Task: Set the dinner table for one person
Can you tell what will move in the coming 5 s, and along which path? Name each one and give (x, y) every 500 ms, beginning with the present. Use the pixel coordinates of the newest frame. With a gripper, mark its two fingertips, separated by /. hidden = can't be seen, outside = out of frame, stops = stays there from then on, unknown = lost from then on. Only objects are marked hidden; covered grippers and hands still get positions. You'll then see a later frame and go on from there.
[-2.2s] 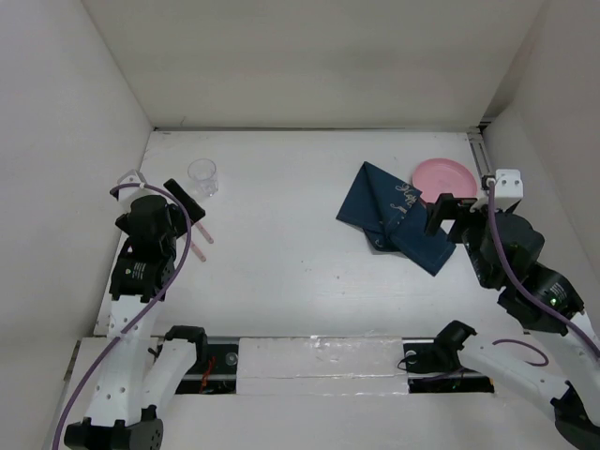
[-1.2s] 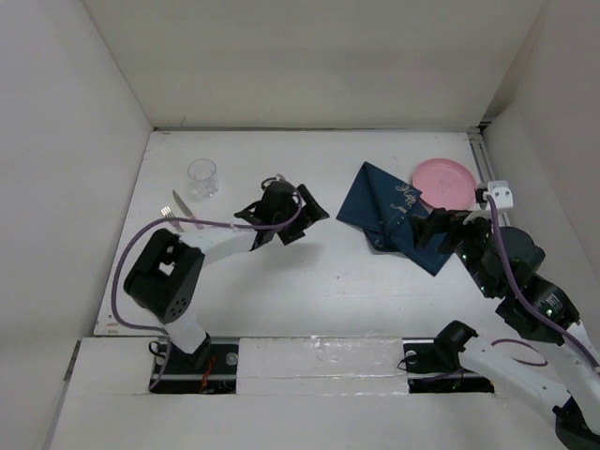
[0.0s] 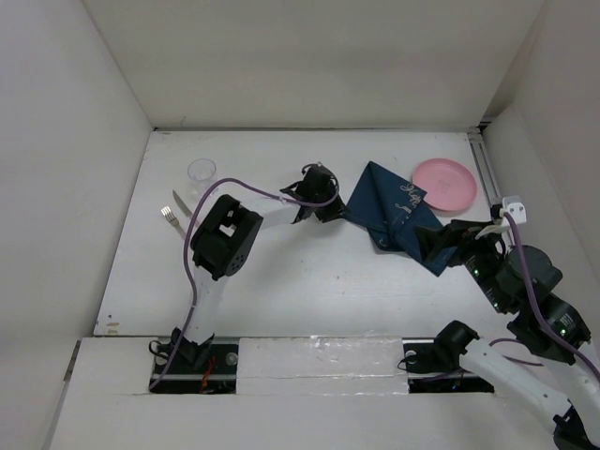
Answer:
navy placemat with fish print: (399, 217) (392, 217) (375, 216) (359, 214) (357, 214) (356, 207) (353, 186) (349, 184) (335, 203) (326, 194) (310, 188)
robot's left gripper: (341, 215)/(347, 213) (344, 216)/(345, 216) (323, 190)/(324, 190) (302, 208)/(303, 208) (298, 212)/(299, 212) (298, 211)/(299, 211) (283, 138)/(284, 138) (220, 133)/(221, 132) (235, 125)/(236, 125) (240, 119)/(241, 118) (229, 115)/(259, 97)
robot's right gripper: (416, 224)/(450, 218) (414, 226)/(448, 220) (380, 223)/(414, 218) (365, 194)/(389, 189) (355, 192)/(370, 187) (362, 183)/(362, 183) (422, 137)/(422, 137) (469, 158)/(469, 158) (449, 138)/(449, 138) (394, 136)/(397, 135) (371, 116)/(403, 112)

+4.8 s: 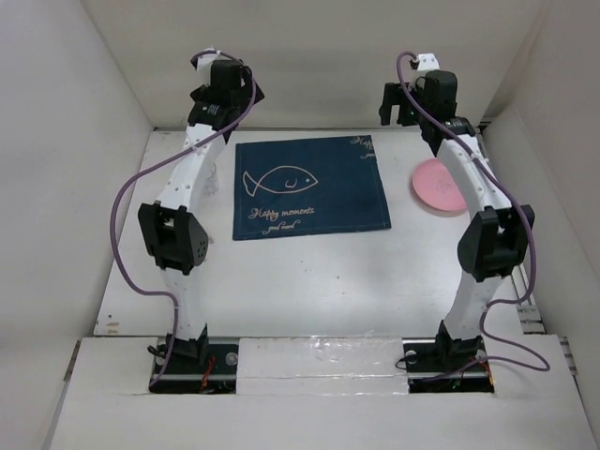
navy placemat with fish print: (310, 188) (310, 188) (310, 188) (302, 204) (317, 230) stops
pink plate: (444, 184) (444, 184) (444, 184) (444, 184) (444, 184) (444, 184) (444, 184) (444, 184) (443, 184) (431, 188) (425, 172)
robot's left gripper: (224, 111)/(253, 92) (246, 180)/(274, 165) (258, 220)/(287, 210) (258, 239)/(288, 231) (263, 264)/(295, 258) (261, 266)/(293, 259) (274, 238)/(306, 230) (233, 201)/(268, 189) (223, 214)/(260, 205) (222, 214)/(259, 207) (218, 213)/(254, 205)
robot's right gripper: (379, 111)/(409, 107) (349, 180)/(376, 176) (348, 207)/(375, 202) (336, 240)/(361, 231) (352, 268)/(381, 260) (362, 263)/(391, 258) (372, 228)/(402, 226) (447, 194)/(474, 209) (448, 205)/(470, 220) (461, 205)/(462, 205) (461, 186)/(461, 186)

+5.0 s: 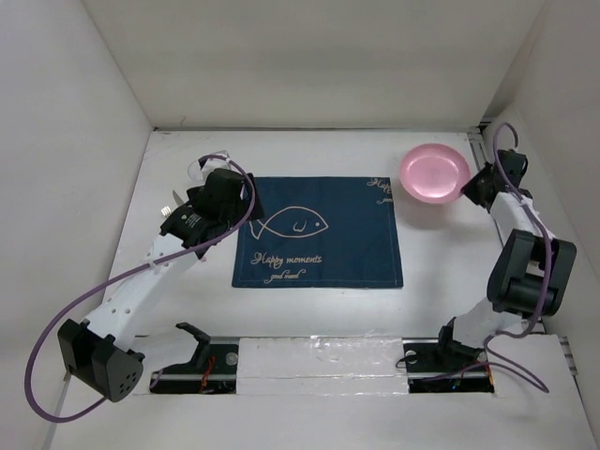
pink plate: (434, 173) (355, 186) (312, 225) stops
clear drinking glass: (202, 177) (202, 177) hidden hidden hidden (202, 177) (214, 178) (281, 177) (303, 178) (322, 180) (354, 177)
robot's left gripper: (218, 213)/(255, 205) (209, 213)/(245, 201) (208, 213)/(244, 201) (208, 213)/(244, 201) (196, 216)/(224, 194) (190, 188)/(209, 164) (200, 185)/(201, 184) (273, 174)/(274, 173) (289, 180)/(290, 180) (272, 175)/(303, 162) (245, 181)/(277, 165)
robot's right gripper: (462, 190)/(462, 190) (368, 197)/(369, 197) (344, 220)/(344, 220) (345, 222)/(346, 222) (340, 204)/(361, 203) (332, 203)/(353, 198) (327, 211)/(348, 205) (310, 169)/(334, 162) (311, 172)/(319, 169) (328, 177)/(330, 176) (380, 175)/(383, 175)

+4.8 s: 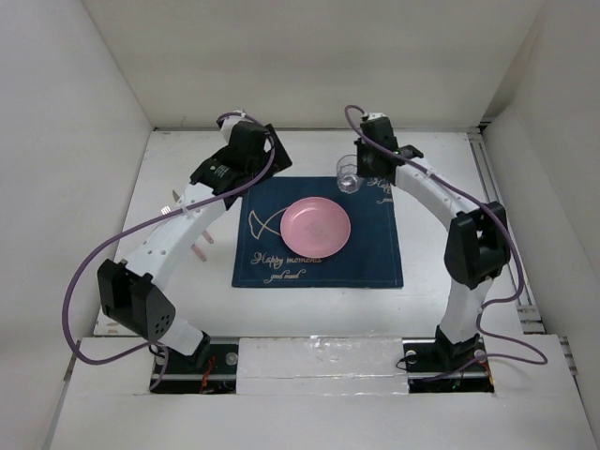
clear drinking glass: (350, 173) (359, 181) (367, 188) (367, 188) (367, 188) hidden hidden hidden (367, 188) stops
pink-handled knife: (192, 217) (192, 217) (192, 217) (192, 217) (192, 217) (192, 217) (193, 216) (225, 192) (280, 186) (350, 226) (367, 238)
robot's left gripper: (252, 174)/(285, 159) (242, 187)/(274, 171) (240, 192)/(272, 176) (240, 194)/(272, 178) (207, 213)/(231, 189) (194, 240)/(214, 218) (200, 230)/(206, 223) (211, 219)/(212, 217) (306, 198)/(307, 197) (362, 242)/(363, 242) (370, 253)/(372, 253)
robot's right gripper: (362, 170)/(364, 170) (379, 186)/(381, 186) (379, 185)/(382, 185) (374, 187)/(387, 187) (381, 164)/(401, 164) (345, 197)/(364, 192) (344, 190)/(364, 184) (357, 183)/(379, 178) (407, 179)/(432, 176) (421, 180)/(447, 178) (417, 182)/(442, 180)

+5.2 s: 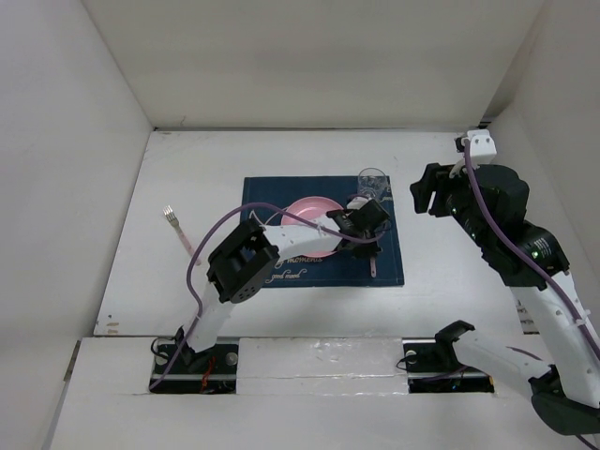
pink-handled knife: (370, 241) (380, 242) (379, 244) stops
pink-handled fork: (182, 235) (182, 235) (182, 235) (182, 235) (182, 235) (182, 235) (182, 235) (182, 235) (183, 234) (197, 221) (235, 208)
robot's left gripper: (372, 255)/(374, 255) (381, 255)/(382, 255) (380, 259)/(382, 259) (382, 261)/(384, 261) (382, 262)/(386, 261) (380, 262)/(392, 259) (297, 214)/(328, 196) (175, 252)/(191, 223) (183, 251)/(190, 241) (199, 232)/(200, 231) (243, 225)/(245, 225)
robot's right gripper: (413, 184)/(438, 181) (413, 184)/(438, 181) (412, 186)/(436, 183) (414, 187)/(439, 184) (413, 188)/(439, 185) (414, 188)/(439, 185) (413, 192)/(450, 185) (376, 205)/(408, 195) (365, 205)/(394, 193) stops

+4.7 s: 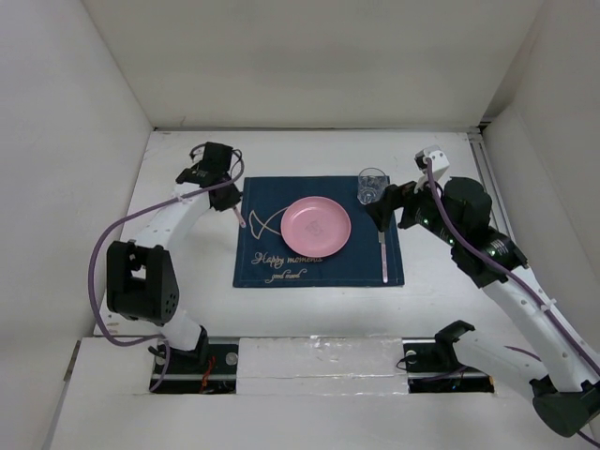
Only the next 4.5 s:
pink-handled fork: (228, 196) (241, 217) (250, 234) (250, 240) (248, 241) (252, 243) stops
robot's left gripper: (231, 204)/(233, 203) (244, 237)/(246, 237) (250, 242)/(252, 242) (252, 252)/(254, 252) (248, 251)/(249, 251) (252, 252)/(254, 252) (251, 252)/(254, 252) (248, 252)/(256, 251) (196, 218)/(230, 202) (127, 243)/(152, 213)
robot's right gripper: (364, 205)/(393, 193) (363, 206)/(392, 193) (361, 207)/(389, 195) (364, 206)/(394, 194) (365, 206)/(394, 194) (364, 207)/(394, 194) (364, 207)/(394, 194) (364, 207)/(393, 194) (392, 198)/(428, 189) (478, 215)/(523, 217)

